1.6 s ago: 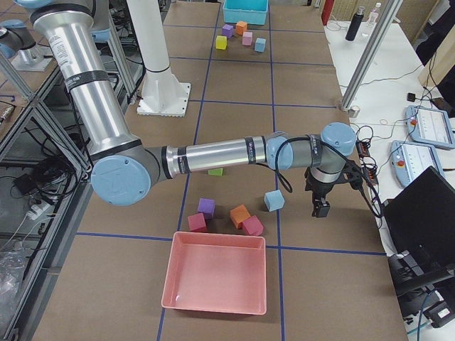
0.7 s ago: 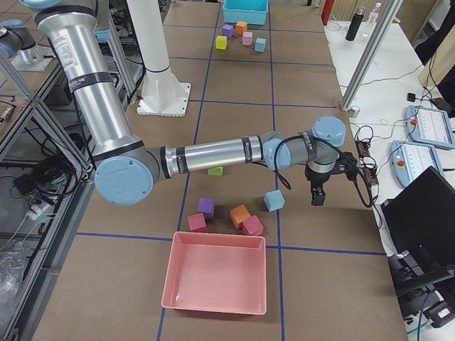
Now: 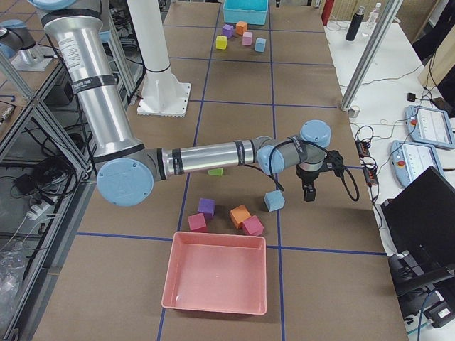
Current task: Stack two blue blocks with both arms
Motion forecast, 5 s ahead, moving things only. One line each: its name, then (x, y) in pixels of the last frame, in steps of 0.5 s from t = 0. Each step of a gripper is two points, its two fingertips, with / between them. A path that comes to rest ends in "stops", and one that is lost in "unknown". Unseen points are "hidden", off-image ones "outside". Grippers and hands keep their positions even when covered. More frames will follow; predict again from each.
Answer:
light blue block: (274, 200) (274, 200) (274, 200) (274, 200) (274, 200) (274, 200) (274, 200) (276, 187) (279, 171) (275, 154) (269, 137)
robot's left gripper: (277, 1)/(277, 7) (275, 16)/(274, 23) (271, 22)/(269, 29) (266, 30)/(264, 37) (266, 32)/(264, 38) (266, 32)/(264, 39) (266, 32)/(264, 39) (266, 32)/(264, 39) (266, 33)/(264, 40) (264, 37)/(262, 44) (261, 41)/(259, 48)
robot's right gripper: (301, 178)/(306, 199) (286, 172)/(292, 190) (279, 184)/(289, 200) (276, 193)/(287, 209) (276, 188)/(287, 204) (272, 193)/(282, 209) (271, 194)/(280, 209) (272, 196)/(277, 205) (276, 173)/(282, 183) (274, 143)/(278, 152) (268, 130)/(270, 139)

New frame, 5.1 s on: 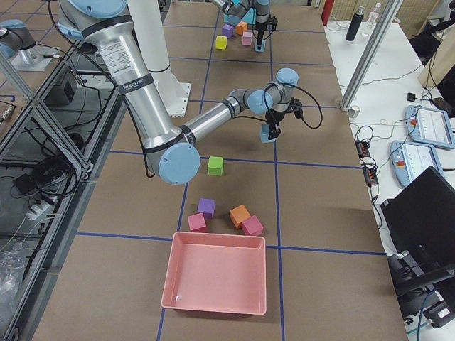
light blue block: (268, 133) (261, 122) (255, 111) (249, 102) (247, 99) hidden hidden hidden hidden (247, 99) (247, 99)
light blue block: (260, 45) (263, 44) (265, 43) (267, 43) (264, 46) (261, 53) (258, 60) (256, 68) (254, 78) (252, 85) (251, 87)
robot's left gripper: (260, 42)/(258, 49) (260, 45)/(259, 50) (263, 43)/(263, 48) (265, 42)/(265, 47) (263, 44)/(264, 49) (262, 46)/(263, 50) (258, 55)/(259, 60) (253, 70)/(255, 75) (252, 78)/(254, 84) (250, 84)/(251, 90) (248, 86)/(249, 92)
robot's right gripper: (267, 129)/(269, 137) (264, 121)/(265, 129) (256, 107)/(257, 115) (250, 100)/(250, 107) (249, 96)/(248, 103) (249, 94)/(248, 103) (264, 104)/(266, 117) (282, 133)/(288, 150) (291, 150)/(300, 168) (295, 158)/(303, 178) (295, 159)/(304, 178)

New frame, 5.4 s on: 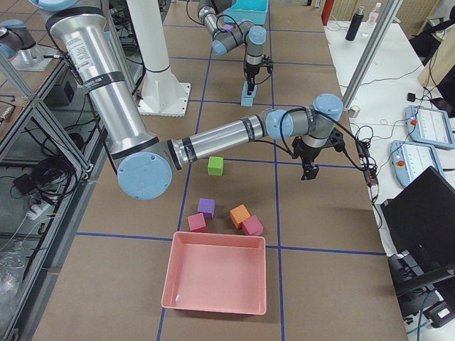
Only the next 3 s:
robot's left gripper: (248, 87)/(249, 94) (250, 84)/(251, 92) (275, 49)/(276, 57) (283, 11)/(281, 17) outside/(280, 1) outside outside/(273, 3)
robot's right gripper: (295, 159)/(304, 179) (295, 159)/(304, 179) (296, 161)/(304, 181) (300, 166)/(307, 186) (302, 166)/(309, 186) (304, 167)/(313, 187) (304, 172)/(312, 192)

